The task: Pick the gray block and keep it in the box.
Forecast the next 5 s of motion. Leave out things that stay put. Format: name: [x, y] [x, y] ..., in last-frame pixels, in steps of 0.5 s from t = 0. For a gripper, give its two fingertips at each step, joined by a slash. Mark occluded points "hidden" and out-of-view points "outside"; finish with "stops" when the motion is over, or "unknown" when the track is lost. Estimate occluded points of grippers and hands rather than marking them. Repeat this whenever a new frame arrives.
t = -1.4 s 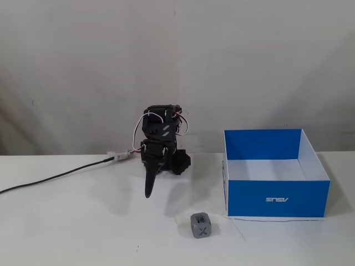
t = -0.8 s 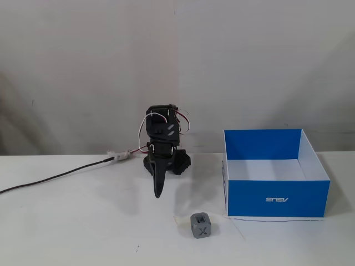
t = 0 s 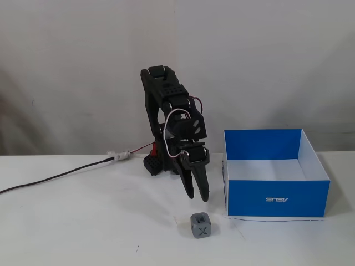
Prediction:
gray block: [201, 225] [201, 225] [195, 221] [228, 162] [248, 127] hidden hidden hidden hidden hidden hidden
gripper: [207, 198]/[214, 197] [218, 227]/[228, 236] [214, 229]/[218, 235] [237, 148]/[244, 145] [268, 119]/[283, 108] [237, 143]/[237, 143] [167, 183]/[167, 183] [170, 188]/[170, 188] [164, 185]/[164, 185] [162, 190]/[162, 190] unknown

